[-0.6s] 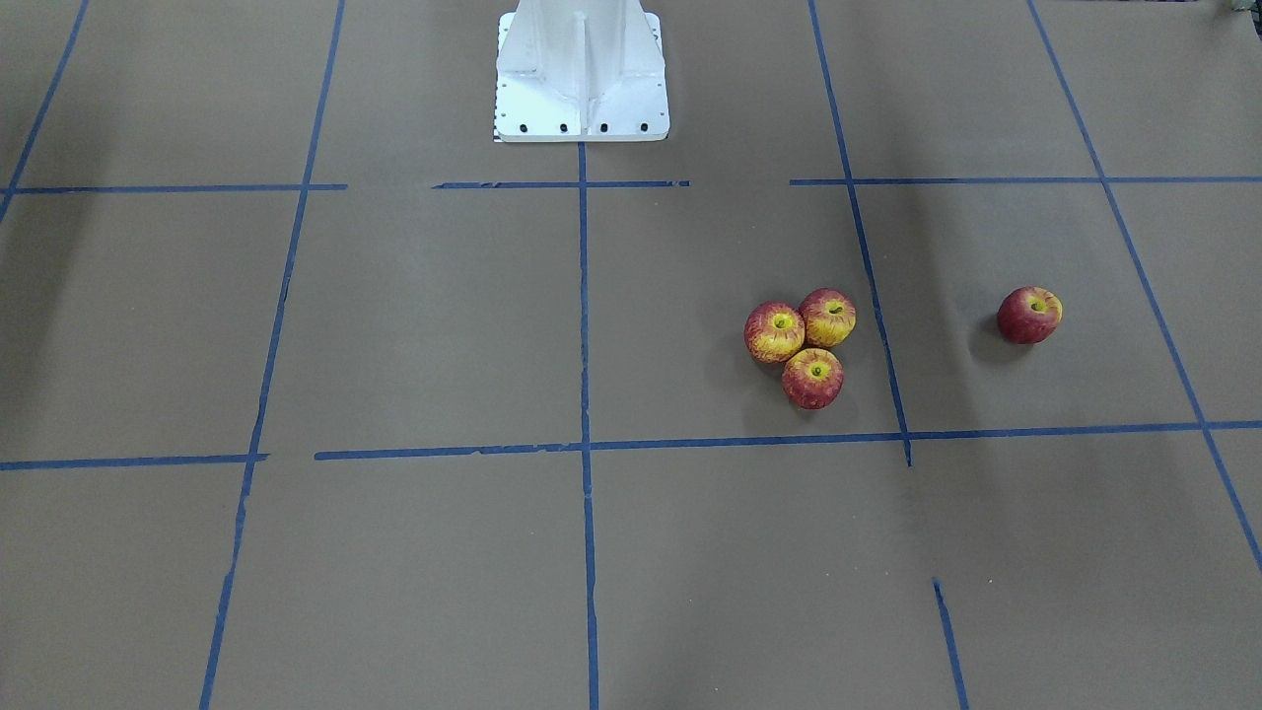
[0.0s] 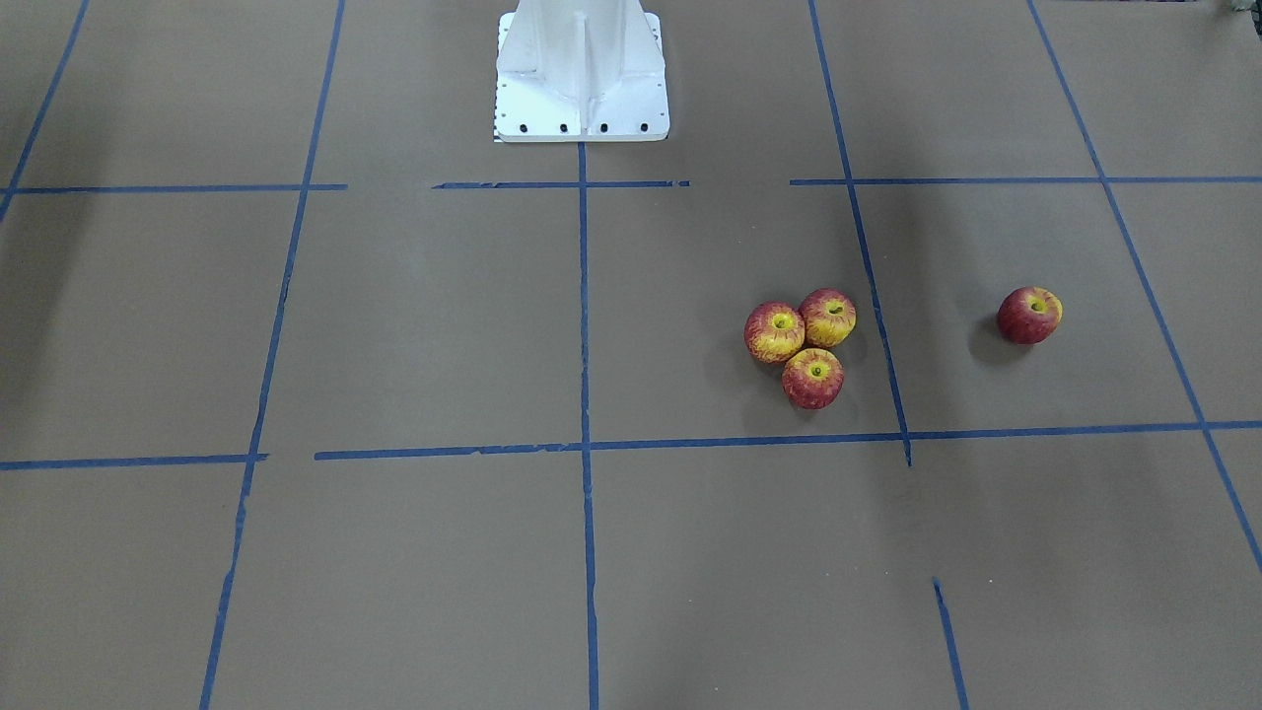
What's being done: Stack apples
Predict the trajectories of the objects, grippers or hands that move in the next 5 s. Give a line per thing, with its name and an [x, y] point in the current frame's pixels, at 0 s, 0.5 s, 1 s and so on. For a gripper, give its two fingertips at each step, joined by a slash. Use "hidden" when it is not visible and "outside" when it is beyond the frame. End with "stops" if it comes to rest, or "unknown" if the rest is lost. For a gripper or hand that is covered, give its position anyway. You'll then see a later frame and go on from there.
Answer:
red apple: [1029, 316] [1029, 316] [1029, 316] [1029, 316] [1029, 316] [1029, 316] [997, 299] [923, 305] [846, 317] [830, 322] [822, 319]
robot's left gripper: outside outside/[1260, 279] [1141, 319]/[1077, 320] [1087, 324]/[1023, 330] [1069, 322]/[1006, 329] [1059, 322]/[1000, 329] [1024, 312]/[978, 315] [932, 309]/[886, 312] [867, 325]/[820, 329] [851, 331]/[803, 336] [842, 326]/[794, 331]

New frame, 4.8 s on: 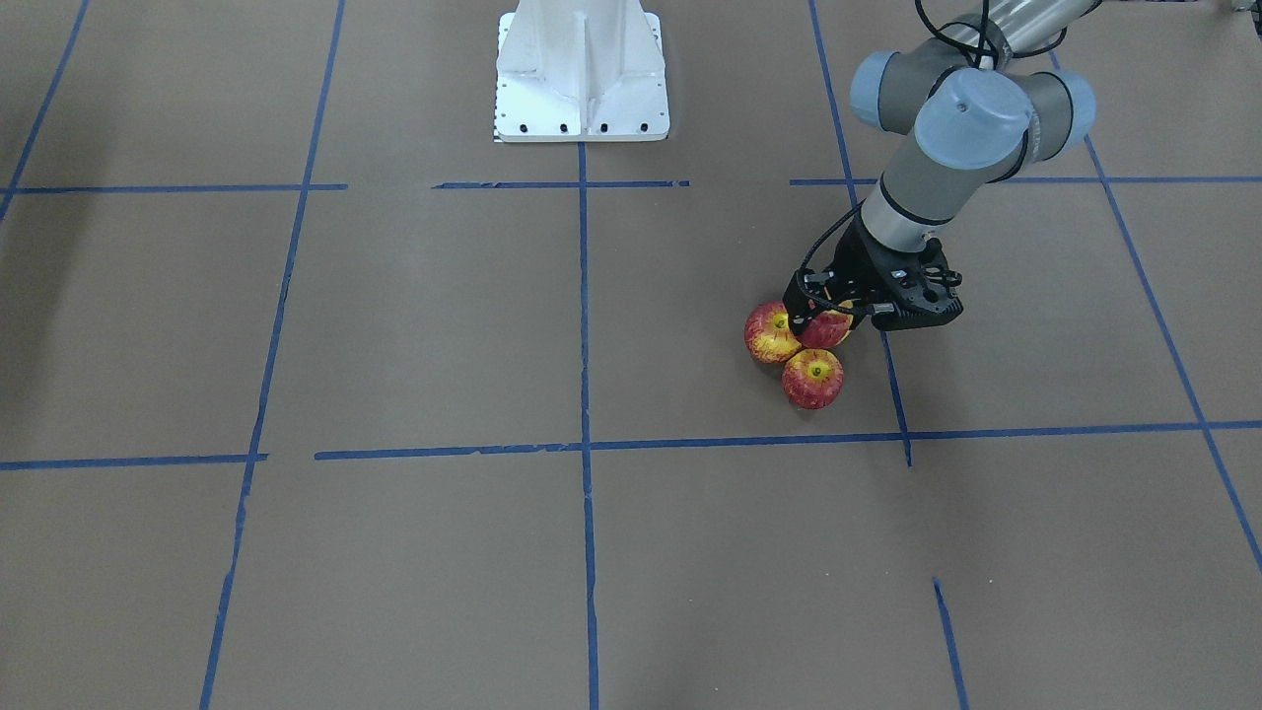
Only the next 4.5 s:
robot's left gripper: [845, 328]/[796, 332] [841, 326]/[793, 331] [851, 320]/[788, 326] [931, 320]/[863, 322] [1164, 285]/[1087, 277] outside outside outside outside outside

